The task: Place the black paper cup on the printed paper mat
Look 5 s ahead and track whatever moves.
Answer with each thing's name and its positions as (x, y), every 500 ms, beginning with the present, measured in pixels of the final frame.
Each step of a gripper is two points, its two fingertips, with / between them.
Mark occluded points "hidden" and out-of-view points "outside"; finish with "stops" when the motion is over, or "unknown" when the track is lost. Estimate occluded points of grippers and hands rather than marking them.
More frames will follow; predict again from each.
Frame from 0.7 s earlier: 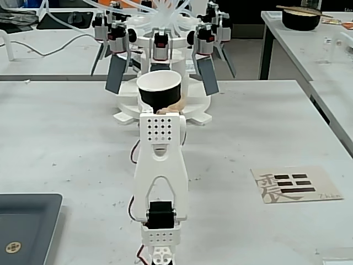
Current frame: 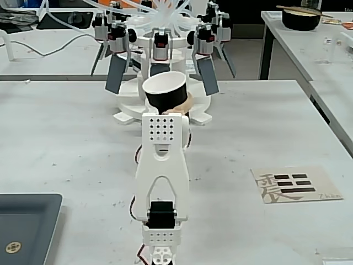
black paper cup: (167, 101) (167, 104) (167, 107) (169, 115) (183, 123) (207, 128) (239, 137) (260, 142) (278, 145) (296, 149) (298, 154)
gripper: (173, 102)/(170, 102) (173, 106)/(170, 106) (172, 109)/(171, 110) (172, 119)/(170, 119) (186, 125)/(184, 125) (214, 130)/(212, 129) (244, 140)/(243, 139) (275, 140)/(274, 139) (293, 141)/(291, 140) (302, 148)/(300, 147) (301, 153)/(298, 151)

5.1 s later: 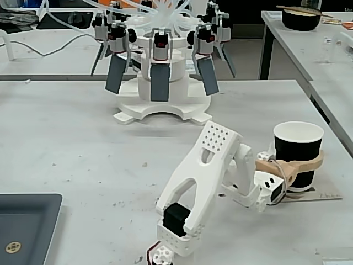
gripper: (301, 153)/(297, 151) (301, 152)/(286, 145) (313, 166)/(280, 149) (310, 177)/(275, 156) (298, 169)/(260, 145) (267, 147)/(225, 127) (219, 116)/(181, 108) (181, 110)/(150, 111) (173, 94)/(149, 95) (167, 96)/(154, 97) (166, 94)/(160, 95)

